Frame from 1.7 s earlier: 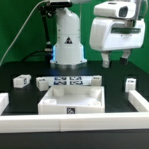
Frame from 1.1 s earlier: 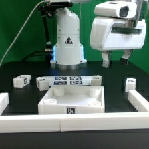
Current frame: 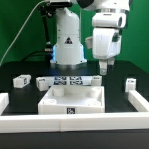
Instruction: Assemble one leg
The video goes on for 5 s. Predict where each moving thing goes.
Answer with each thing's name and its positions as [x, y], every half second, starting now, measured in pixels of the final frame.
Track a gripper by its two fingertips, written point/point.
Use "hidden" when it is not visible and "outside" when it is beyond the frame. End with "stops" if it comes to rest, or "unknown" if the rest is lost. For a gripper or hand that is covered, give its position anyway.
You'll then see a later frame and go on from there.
white square tabletop: [74, 100] [74, 100] [74, 100] [73, 100] [72, 101] [71, 101] [75, 102] [84, 103] [99, 103] [107, 104] [109, 105]
gripper: [105, 74]/[109, 71] [97, 78]/[100, 74] [78, 91]/[82, 84] [80, 98]/[83, 91] [82, 96]/[83, 92] [83, 94]/[83, 94] [79, 94]/[79, 94] [82, 95]/[82, 94] [92, 95]/[92, 94] [107, 96]/[106, 95] [107, 97]/[107, 96]

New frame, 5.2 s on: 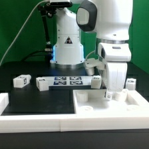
gripper: [107, 97]/[106, 95] [109, 100]/[105, 92] [110, 88]/[107, 82] [109, 79]/[108, 74] [107, 78]/[117, 75] [110, 79]/[128, 77] [116, 79]/[137, 78] [119, 79]/[140, 79] [117, 78]/[138, 79] [118, 79]/[139, 81] [118, 83]/[138, 86]

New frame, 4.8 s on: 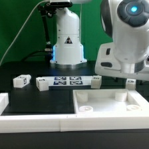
white table leg with tags: [131, 85] [130, 85] [129, 85] [129, 84] [123, 72] [120, 65] [122, 69] [126, 65] [138, 70] [133, 74] [133, 74]
gripper: [118, 82]/[139, 84] [119, 86]/[139, 89] [122, 87]/[138, 89] [125, 87]/[134, 88] [116, 71]/[126, 72] [117, 68]/[127, 68] [117, 67]/[127, 67] [121, 62]/[132, 60] [134, 63]/[144, 62] [130, 66]/[140, 65] [126, 64]/[136, 64]

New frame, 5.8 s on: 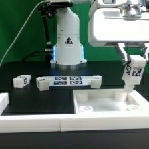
white square tabletop: [109, 105] [109, 105] [108, 104] [104, 103] [101, 103] stops
white table leg with tags: [134, 73] [137, 86] [138, 90] [134, 91] [131, 91] [132, 91] [132, 91] [132, 91] [132, 91] [131, 91] [131, 91]
gripper: [130, 62]/[141, 62] [133, 75]/[145, 75] [134, 80]/[146, 80] [130, 82]/[142, 82] [125, 82]/[139, 82] [119, 83]/[144, 82] [118, 80]/[143, 80] [118, 85]/[143, 84] [119, 83]/[143, 81] [121, 84]/[142, 82] [125, 84]/[137, 83]

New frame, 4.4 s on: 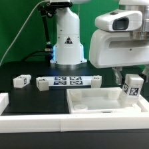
white square tabletop: [101, 103] [101, 103] [102, 103] [107, 102] [107, 102] [107, 102] [107, 102] [107, 102] [105, 103] [106, 103] [107, 104]
white table leg with tags: [132, 91] [130, 91] [131, 91] [133, 91] [133, 91] [133, 91] [133, 91] [133, 91] [132, 92] [133, 92] [135, 92]
gripper: [119, 85]/[144, 82] [126, 84]/[138, 83] [125, 83]/[138, 84] [128, 82]/[140, 85] [129, 82]/[139, 86] [122, 82]/[147, 88] [119, 84]/[148, 85] [118, 86]/[144, 84] [124, 86]/[137, 85] [128, 86]/[141, 86] [131, 85]/[142, 88]

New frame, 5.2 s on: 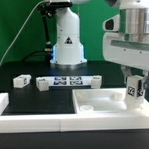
gripper: [131, 85]/[142, 88] [131, 84]/[142, 89] [123, 84]/outside [121, 86]/outside [122, 87]/outside [130, 87]/[142, 86] [129, 86]/[142, 87] [130, 86]/[141, 89] [130, 86]/[140, 89] [123, 85]/outside [121, 87]/outside

